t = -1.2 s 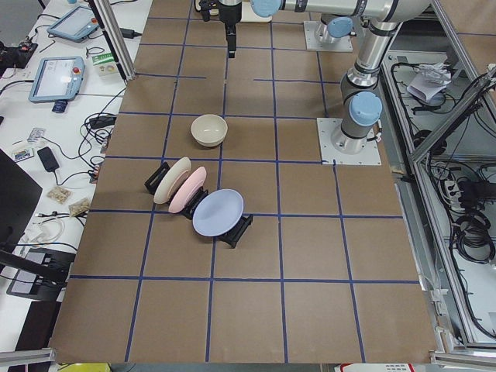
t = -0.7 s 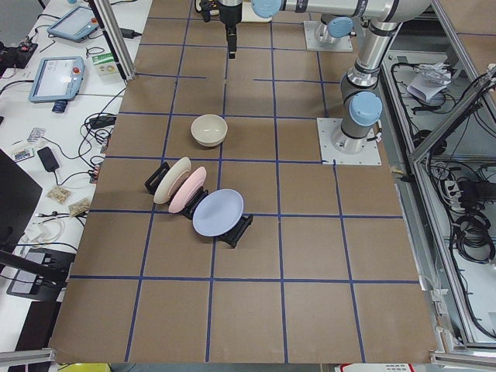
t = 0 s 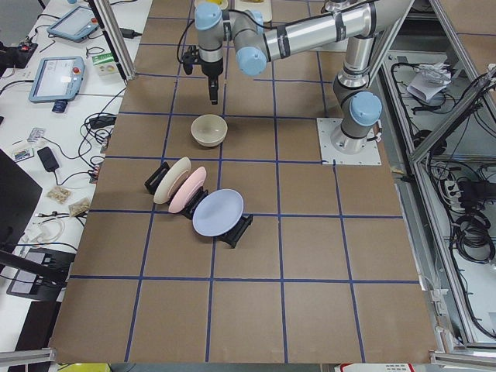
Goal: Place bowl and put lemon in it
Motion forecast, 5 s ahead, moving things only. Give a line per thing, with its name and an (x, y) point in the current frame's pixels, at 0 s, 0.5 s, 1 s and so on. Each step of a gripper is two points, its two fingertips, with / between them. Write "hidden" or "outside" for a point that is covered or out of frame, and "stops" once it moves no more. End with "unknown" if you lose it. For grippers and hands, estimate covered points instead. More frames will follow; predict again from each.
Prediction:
cream bowl: (209, 130) (209, 130) (209, 127) (208, 120) (210, 109) (215, 94) (220, 79) (223, 71) stops
right gripper: (214, 105)/(214, 100) (211, 132)/(211, 125) (208, 146)/(208, 139) (207, 136)/(207, 132) (209, 124)/(209, 121) (215, 108)/(215, 105) (222, 92)/(222, 89) (225, 84)/(225, 80) (221, 82)/(221, 76) (218, 74)/(218, 69) (223, 68)/(223, 64)

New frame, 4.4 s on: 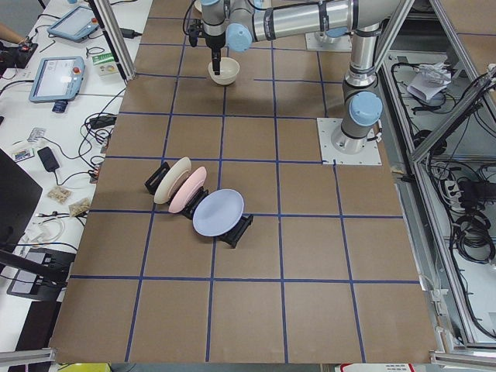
yellow lemon: hidden hidden (219, 48) (221, 56) (222, 63) (223, 67) (224, 70) stops
right gripper: (217, 75)/(217, 71) (222, 69)/(222, 65) (227, 63)/(227, 59) stops
left gripper: outside outside (214, 53)/(219, 46) (215, 61)/(220, 54) (216, 68)/(221, 60) (217, 72)/(222, 64) (218, 76)/(223, 67) (218, 70)/(222, 61) (217, 64)/(222, 55) outside outside

